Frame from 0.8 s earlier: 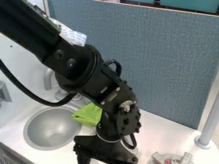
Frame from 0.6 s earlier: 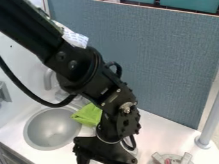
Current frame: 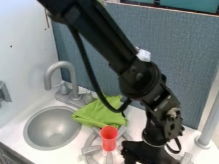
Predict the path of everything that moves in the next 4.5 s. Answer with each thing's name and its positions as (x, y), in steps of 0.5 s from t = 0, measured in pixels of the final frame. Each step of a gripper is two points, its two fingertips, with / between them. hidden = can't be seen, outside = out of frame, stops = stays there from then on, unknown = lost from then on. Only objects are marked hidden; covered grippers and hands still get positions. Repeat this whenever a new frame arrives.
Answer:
black robot gripper: outside outside outside outside outside outside (58, 163)/(78, 160) (55, 161)/(74, 156) (56, 155)/(79, 146) (58, 145)/(85, 138)

